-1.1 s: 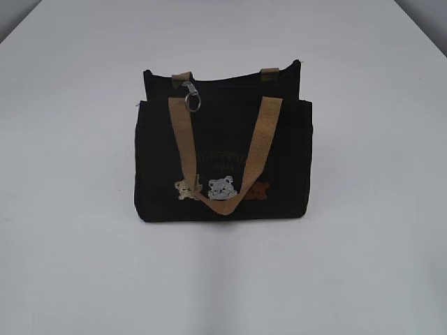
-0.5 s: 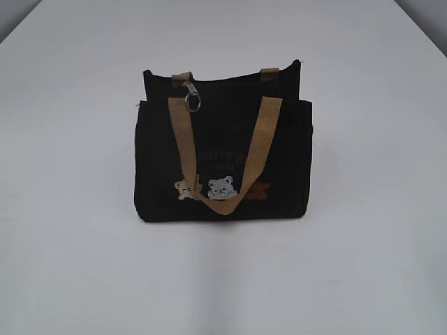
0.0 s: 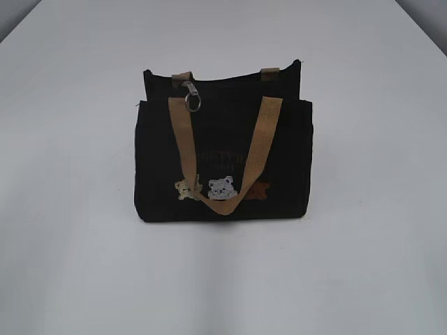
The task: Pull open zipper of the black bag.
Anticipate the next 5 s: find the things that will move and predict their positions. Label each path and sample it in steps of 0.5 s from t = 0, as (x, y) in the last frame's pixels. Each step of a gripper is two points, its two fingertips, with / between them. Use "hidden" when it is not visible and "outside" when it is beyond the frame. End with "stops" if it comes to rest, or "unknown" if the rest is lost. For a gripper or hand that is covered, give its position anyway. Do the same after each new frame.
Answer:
metal zipper pull with ring: (192, 97) (192, 97) (192, 97) (190, 94) (205, 82) (312, 79) hidden hidden hidden hidden hidden
robot's left gripper: outside (102, 114)/(118, 131) (178, 129)/(180, 132) (178, 129)/(180, 132) (176, 128)/(178, 130) (176, 129)/(180, 134) (53, 193)/(68, 195) outside stops
robot's right gripper: outside outside outside (206, 74)/(222, 81) (188, 108)/(189, 109) (314, 100)/(328, 103) outside outside stops

